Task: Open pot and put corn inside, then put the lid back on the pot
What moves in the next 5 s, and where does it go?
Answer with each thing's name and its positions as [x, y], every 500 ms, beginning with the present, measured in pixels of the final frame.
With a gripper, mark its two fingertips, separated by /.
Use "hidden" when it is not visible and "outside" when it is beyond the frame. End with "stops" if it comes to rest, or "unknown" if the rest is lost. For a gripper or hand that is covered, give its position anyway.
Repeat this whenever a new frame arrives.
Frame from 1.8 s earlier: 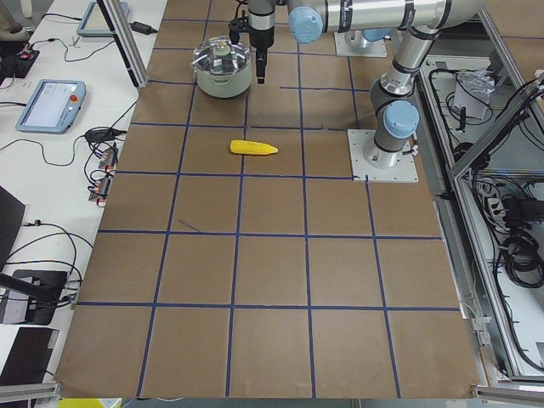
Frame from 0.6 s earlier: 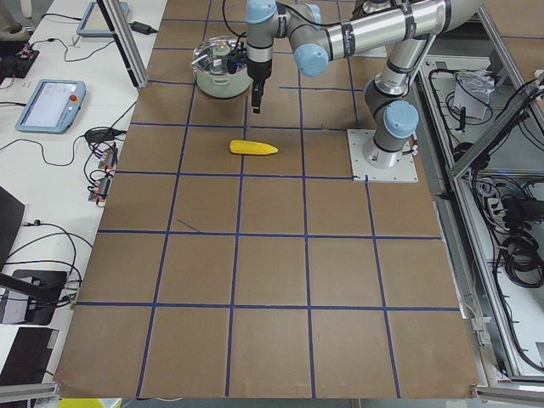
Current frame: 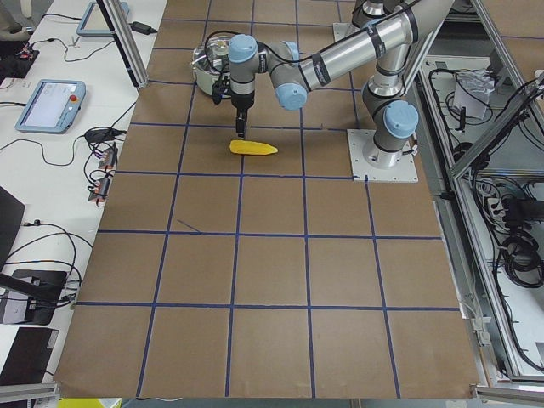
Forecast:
yellow corn cob: [252, 148] [252, 148] [253, 147] [253, 145] [253, 143] [254, 136] [256, 119] [258, 102] [259, 90] [258, 88] [253, 82]
glass pot lid: [221, 54] [221, 54] [221, 54] [221, 54] [221, 54] [221, 54] [221, 54] [221, 54] [221, 54] [212, 31] [207, 6]
robot's left gripper: [242, 137]/[245, 120] [245, 147]/[247, 130] [247, 153]/[250, 136] [245, 154]/[247, 140] [244, 149]/[245, 142] [245, 138]/[245, 134] [249, 115]/[250, 112] [250, 104]/[249, 101] [251, 93]/[251, 89] [249, 91]/[249, 88] [245, 84]/[244, 81]
robot's right gripper: outside outside [223, 10]/outside [211, 46]/[214, 33] [212, 54]/[215, 41] [217, 54]/[220, 41] [218, 54]/[221, 42] [220, 55]/[222, 45] [219, 53]/[221, 46] [214, 33]/[215, 26] [210, 3]/outside

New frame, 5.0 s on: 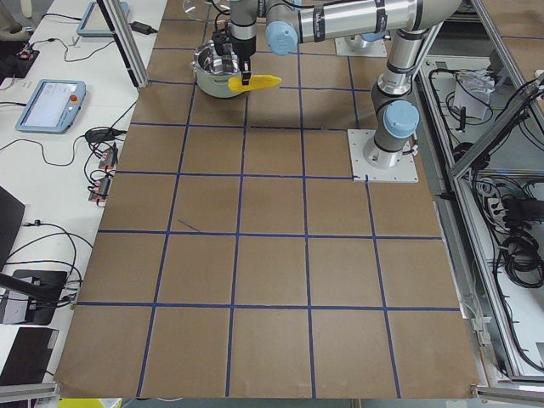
yellow corn cob: [253, 83] [242, 61] [232, 53] [223, 54] [222, 59] [223, 65] stops
glass pot lid: [207, 6] [207, 2] hidden hidden hidden hidden hidden hidden [217, 36] [218, 42] [220, 49]
robot's left gripper: [245, 86]/[245, 83] [236, 64]/[236, 61] [221, 49]/[221, 47] [214, 56]/[214, 53] [212, 59]/[212, 56] [213, 62]/[212, 50] [207, 66]/[207, 51] [203, 79]/[205, 63] [225, 91]/[228, 75] [242, 85]/[245, 68] [246, 87]/[248, 70]
robot's right gripper: [210, 4]/outside outside outside outside outside outside outside [212, 9]/[213, 3] [215, 32]/[216, 25] [216, 47]/[217, 40] [218, 50]/[219, 43]

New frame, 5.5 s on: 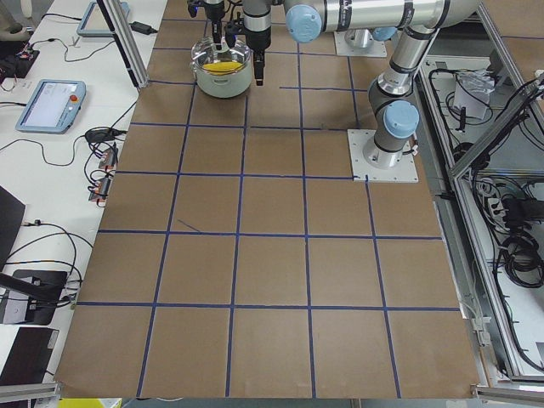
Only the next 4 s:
robot's right gripper: [220, 52]/[220, 44] [219, 52]/[220, 45] [220, 53]/[220, 45] [220, 53]/[220, 45] [217, 52]/[218, 40] [206, 30]/[207, 20] outside outside outside

